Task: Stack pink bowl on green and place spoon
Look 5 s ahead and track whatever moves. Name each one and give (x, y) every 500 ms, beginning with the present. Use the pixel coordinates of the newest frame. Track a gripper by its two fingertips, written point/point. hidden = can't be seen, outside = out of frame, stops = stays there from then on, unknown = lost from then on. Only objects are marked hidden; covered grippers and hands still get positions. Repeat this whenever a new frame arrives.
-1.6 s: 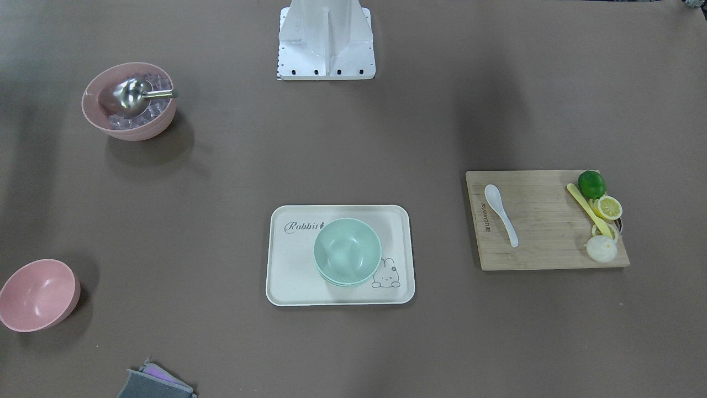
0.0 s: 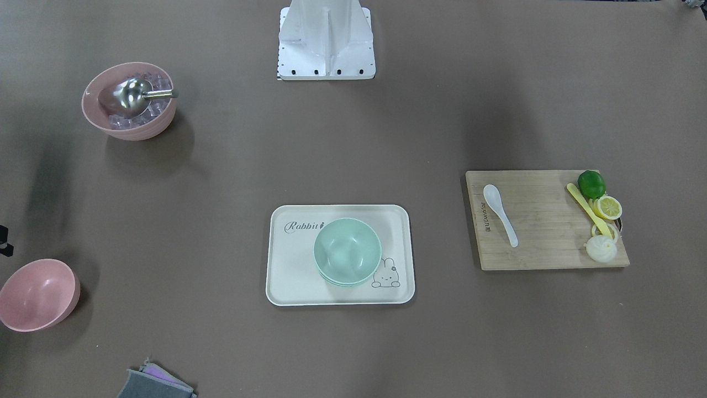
small pink bowl: (39, 295) (39, 295) (42, 294) (53, 290) (67, 285) (166, 272) (266, 259) (332, 249) (350, 246) stops
robot's right gripper: (14, 253)/outside (32, 280)/outside (36, 280)/outside (28, 285)/(15, 288) (38, 292)/(36, 293) (153, 287)/(150, 288) (278, 256)/(276, 256) (320, 240)/(318, 240) (318, 244)/(316, 244) (318, 246)/(316, 246) (329, 252)/(306, 249)

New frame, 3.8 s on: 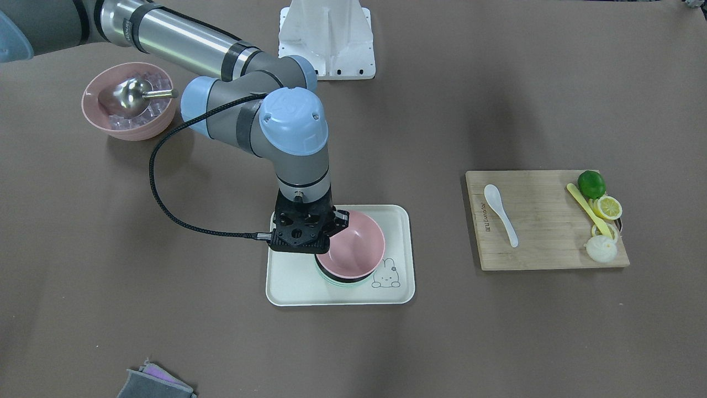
robot's left gripper: outside outside outside outside outside/(671, 154) (631, 193)/(595, 194) (535, 213)/(500, 219) (520, 216)/(485, 223) (525, 222)/(492, 231) (513, 227)/(499, 231) (512, 226)/(500, 230)
robot's right gripper: (318, 243)/(316, 243) (319, 245)/(316, 245) (323, 249)/(313, 248) (328, 258)/(284, 254) (259, 278)/(206, 280) (108, 280)/(52, 293) outside outside outside outside outside

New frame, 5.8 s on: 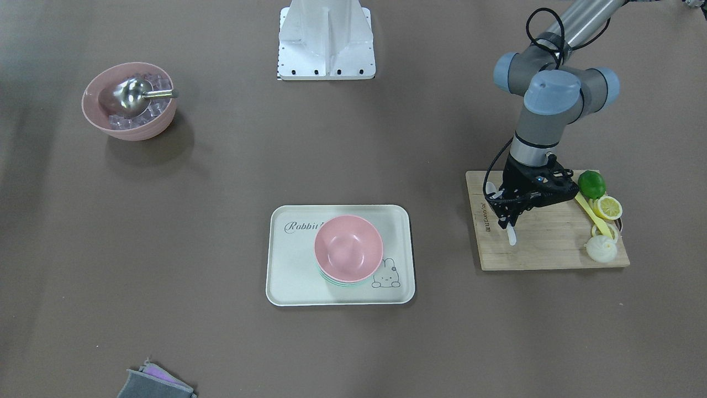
white spoon: (500, 211) (444, 225) (389, 238) (376, 248) (364, 257) stops
robot's left gripper: (508, 226)/(502, 228) (475, 228)/(470, 231) (401, 250)/(395, 254) (366, 263)/(360, 269) (373, 253)/(353, 270) (418, 221)/(380, 238) (524, 192)/(476, 194) (700, 202)/(642, 190) outside outside outside

